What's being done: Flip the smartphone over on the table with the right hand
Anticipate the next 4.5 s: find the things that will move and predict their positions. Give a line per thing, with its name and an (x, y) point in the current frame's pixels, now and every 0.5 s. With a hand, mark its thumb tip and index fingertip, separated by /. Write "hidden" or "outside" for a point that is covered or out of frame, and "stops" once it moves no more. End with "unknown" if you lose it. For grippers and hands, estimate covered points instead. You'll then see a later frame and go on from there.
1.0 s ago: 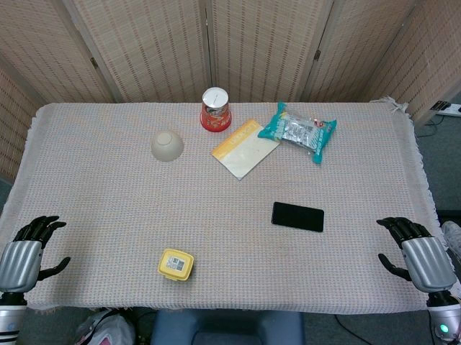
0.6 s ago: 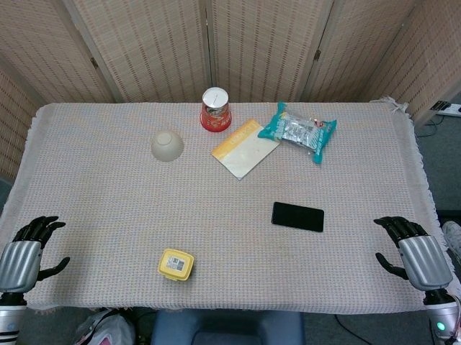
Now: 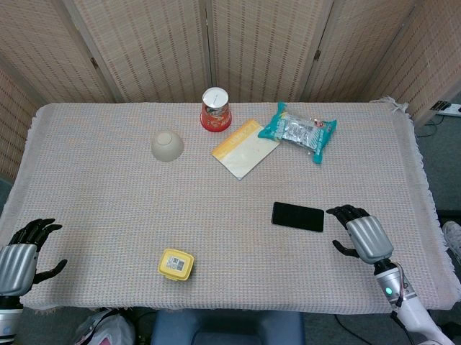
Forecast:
teal smartphone with black screen: (297, 217) (297, 217) (297, 217) (297, 216) (297, 215) (291, 226) (289, 217) (290, 211) stops
left robot hand: (66, 260)/(62, 226) (60, 262)/(54, 229) (57, 263)/(52, 229) (56, 263)/(51, 229) (54, 262)/(48, 229) (55, 262)/(48, 228) (53, 262)/(47, 228) (50, 263)/(44, 229) (57, 259)/(50, 225) (67, 256)/(61, 221)
right robot hand: (333, 241)/(326, 211) (305, 232)/(298, 203) (297, 230)/(289, 202) (294, 229)/(287, 202) (294, 226)/(286, 204) (290, 235)/(279, 218) (286, 220)/(277, 208) (292, 202)/(284, 190) (325, 210)/(319, 187) (376, 239)/(375, 206)

